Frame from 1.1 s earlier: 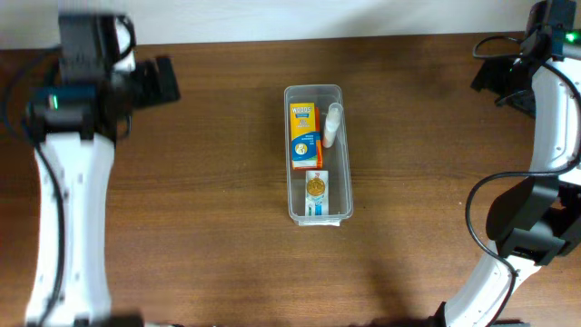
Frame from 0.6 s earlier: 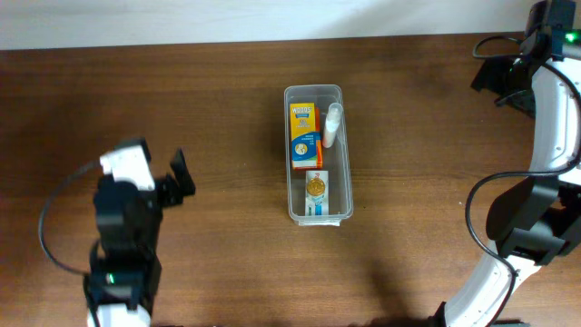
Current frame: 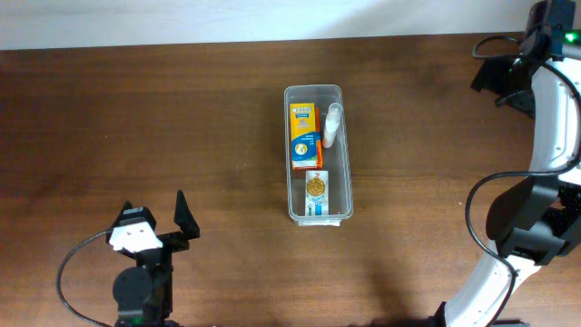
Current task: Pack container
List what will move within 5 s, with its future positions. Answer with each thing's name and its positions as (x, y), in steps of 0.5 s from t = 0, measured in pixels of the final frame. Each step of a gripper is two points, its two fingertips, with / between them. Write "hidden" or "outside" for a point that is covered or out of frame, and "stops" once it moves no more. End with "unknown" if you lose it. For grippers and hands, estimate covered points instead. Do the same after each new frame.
robot's left gripper: (131, 203)/(178, 193) (135, 215)/(181, 204) stops
robot's right gripper: (481, 88)/(523, 109) (481, 88)/(523, 109) (481, 88)/(523, 109) (481, 88)/(523, 109) (481, 88)/(523, 109) (481, 88)/(523, 109) (481, 88)/(523, 109) (480, 89)/(523, 110) (473, 25)/(525, 44) (447, 30)/(502, 45) (434, 86)/(489, 90)

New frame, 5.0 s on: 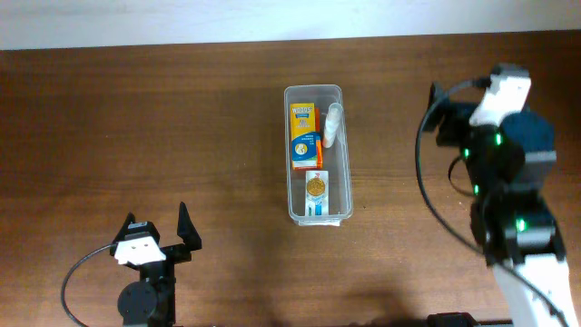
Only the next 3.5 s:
robot's right gripper: (434, 86)/(489, 90) (442, 147)/(500, 147) (432, 181)/(486, 180) (420, 189)/(475, 183) (407, 195)/(458, 188) (403, 201)/(451, 194) stops

